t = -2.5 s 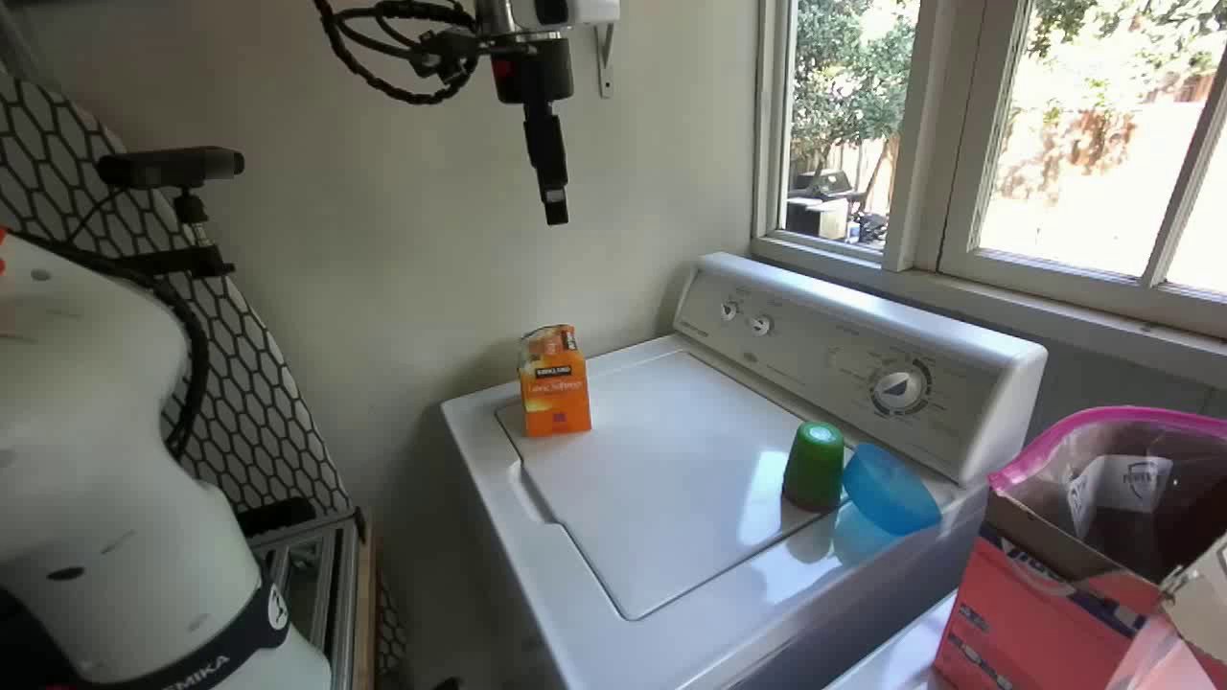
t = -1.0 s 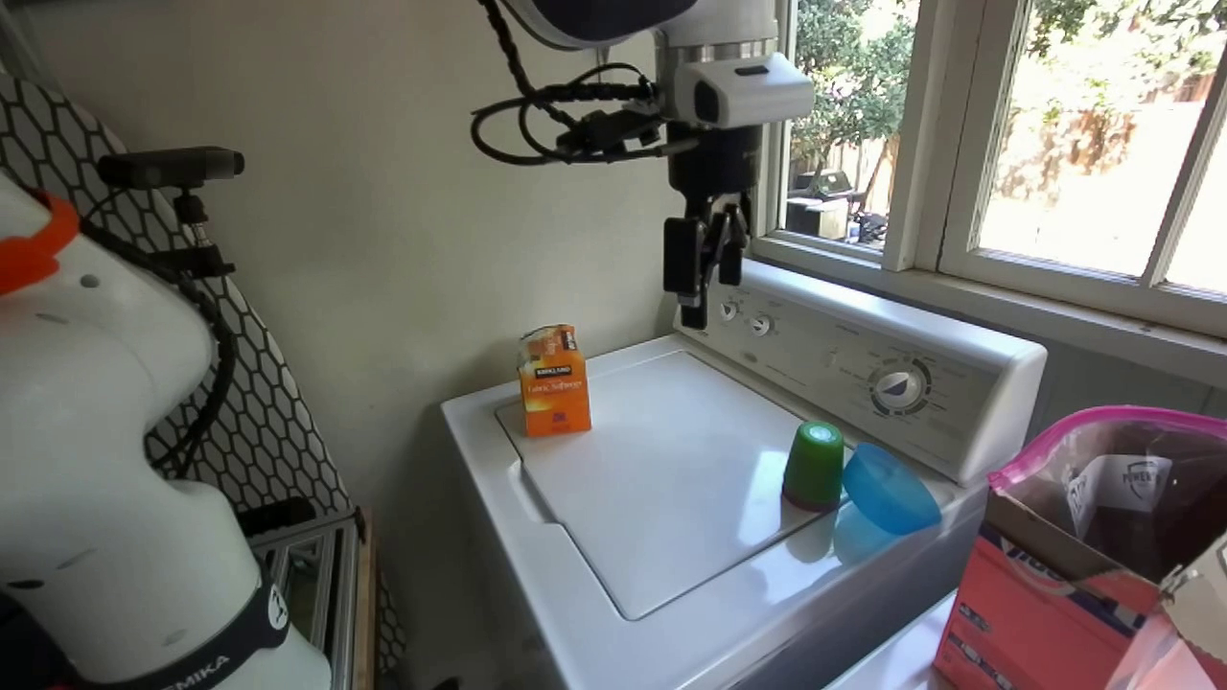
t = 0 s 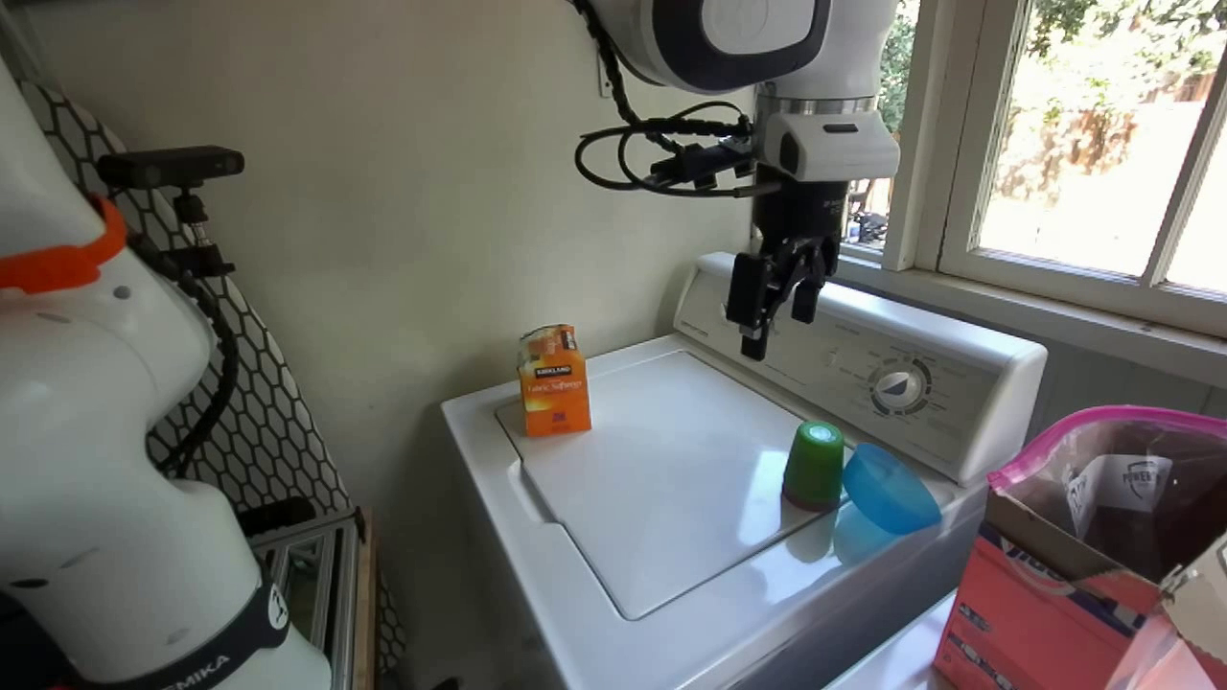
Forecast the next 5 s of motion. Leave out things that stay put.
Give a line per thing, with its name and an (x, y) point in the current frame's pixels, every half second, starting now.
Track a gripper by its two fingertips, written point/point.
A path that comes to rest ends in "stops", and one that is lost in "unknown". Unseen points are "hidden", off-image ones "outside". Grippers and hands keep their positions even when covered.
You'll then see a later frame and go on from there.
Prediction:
blue plastic bowl: (890, 491) (890, 491) (890, 491) (890, 491) (890, 491) (890, 491) (890, 491) (890, 491) (897, 489) (899, 451) (901, 414)
gripper: (755, 359)/(800, 325) (799, 397)/(850, 364) (856, 425)/(906, 402) (835, 451)/(881, 440) (853, 457)/(905, 447) (853, 482)/(904, 471) (849, 502)/(896, 489) (854, 506)/(879, 497) (865, 501)/(867, 501) (871, 486)/(873, 485) (881, 434)/(882, 433)

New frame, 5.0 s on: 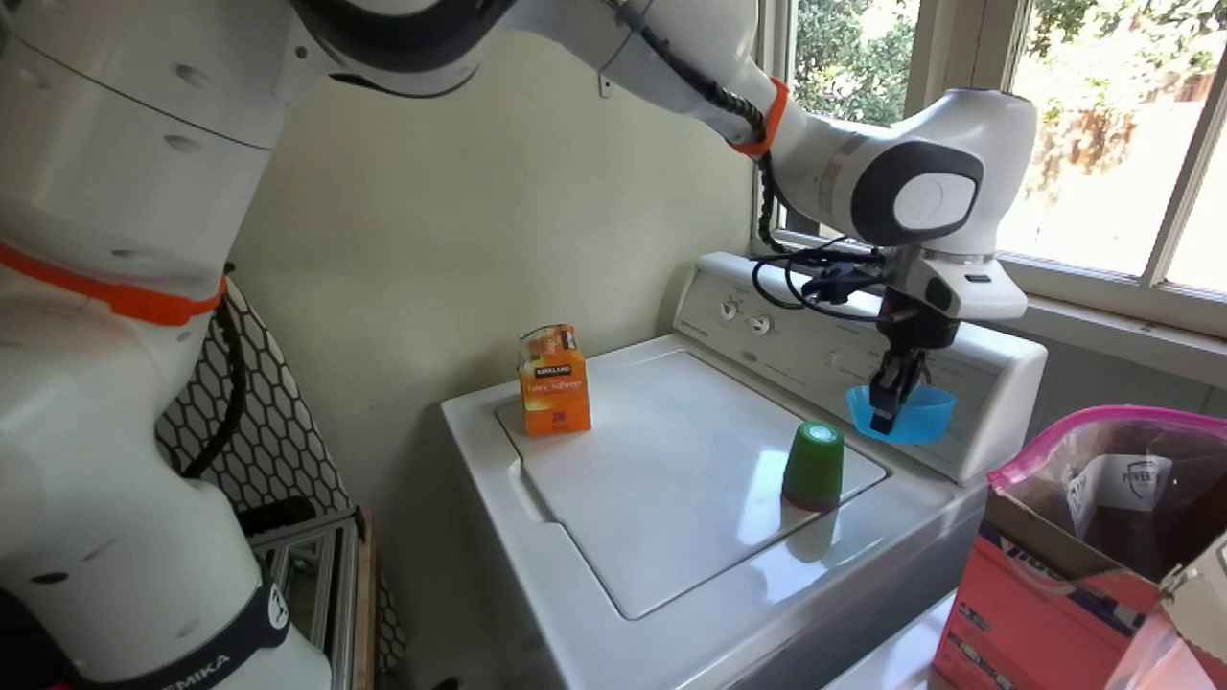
blue plastic bowl: (901, 414) (839, 358) (753, 360) (717, 387) (716, 384) (714, 381) (704, 376) (682, 370) (690, 370) stops
gripper: (881, 434)/(882, 433) (835, 373)/(835, 371) (752, 380)/(752, 379) (727, 398)/(727, 397) (722, 392)/(721, 391) (726, 397)/(725, 396) (718, 397)/(717, 396) (696, 390)/(695, 388) (708, 389)/(707, 388) (710, 390)/(709, 389) (706, 407)/(705, 406)

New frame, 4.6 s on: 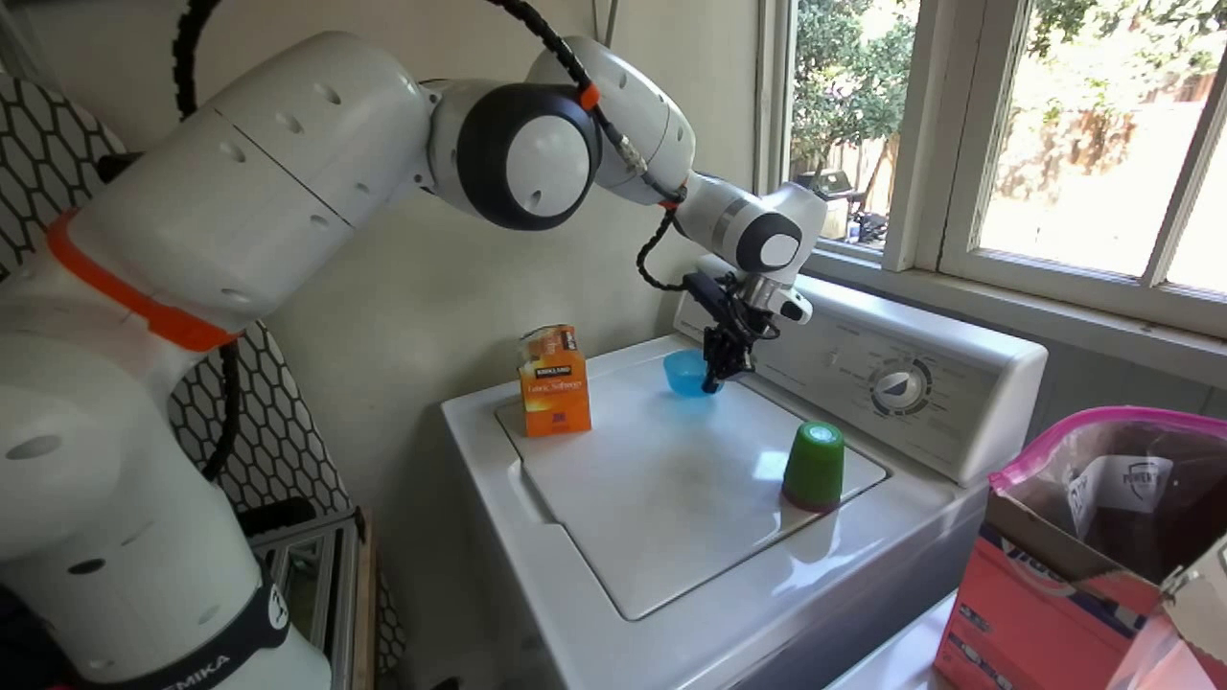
gripper: (709, 393)/(708, 392) (706, 408)/(704, 405) (714, 415)/(699, 394) (725, 416)/(709, 382) (724, 408)/(723, 373) (698, 406)/(718, 374) (694, 418)/(719, 387) (753, 435)/(792, 399) (801, 466)/(859, 432) (756, 481)/(819, 463) (768, 487)/(831, 471)

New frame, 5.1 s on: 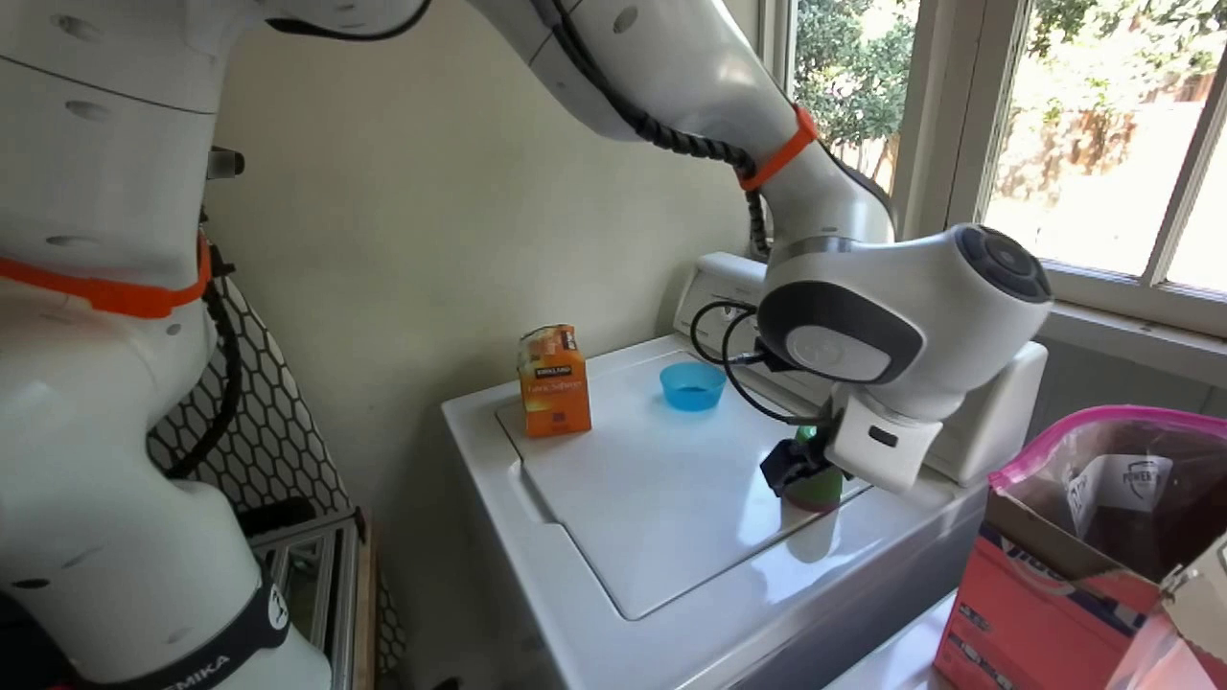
green and purple nested cups: (813, 468) (813, 468) (811, 467) (809, 466) (809, 468) (809, 468) (813, 469) (818, 471) (827, 460) (831, 433) (834, 404)
gripper: (776, 493)/(840, 477) (811, 510)/(871, 491) (795, 502)/(846, 483) (793, 504)/(841, 485) (797, 488)/(844, 468) (781, 459)/(825, 438) (785, 458)/(821, 442) (795, 461)/(830, 447) (804, 452)/(836, 435) (800, 429)/(823, 405) (801, 400)/(822, 376)

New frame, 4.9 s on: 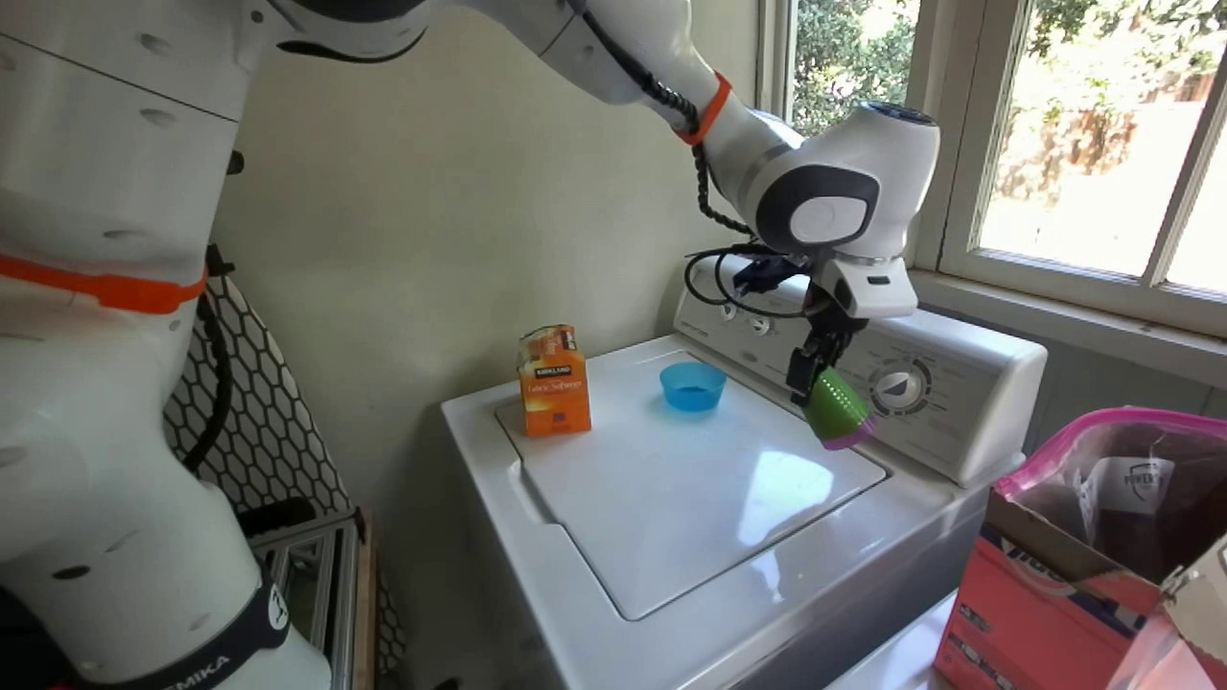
green and purple nested cups: (834, 408) (835, 379) (825, 364) (820, 367) (828, 394) (835, 422) (844, 430) (833, 424) (820, 418) (814, 423) (812, 426)
gripper: (800, 405)/(821, 380) (801, 376)/(825, 352) (779, 361)/(802, 338) (784, 366)/(808, 343) (790, 395)/(812, 375) (801, 430)/(817, 411) (817, 439)/(832, 419) (811, 432)/(824, 411) (798, 423)/(811, 403) (786, 429)/(800, 410) (782, 436)/(800, 412)

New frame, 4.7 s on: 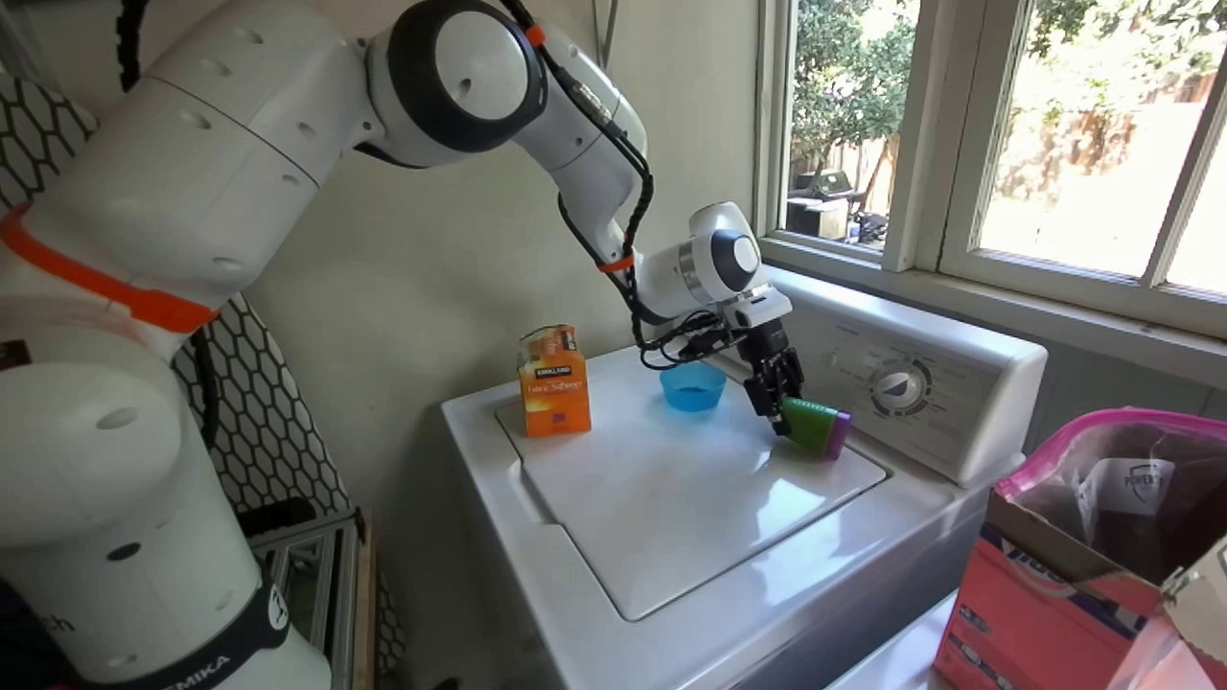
gripper: (787, 432)/(801, 414) (782, 435)/(801, 411) (808, 425)/(825, 393) (805, 423)/(822, 391) (808, 419)/(828, 387) (812, 422)/(839, 388) (809, 442)/(843, 410) (802, 441)/(836, 411) (801, 444)/(843, 416) (808, 448)/(856, 422) (798, 425)/(850, 399)

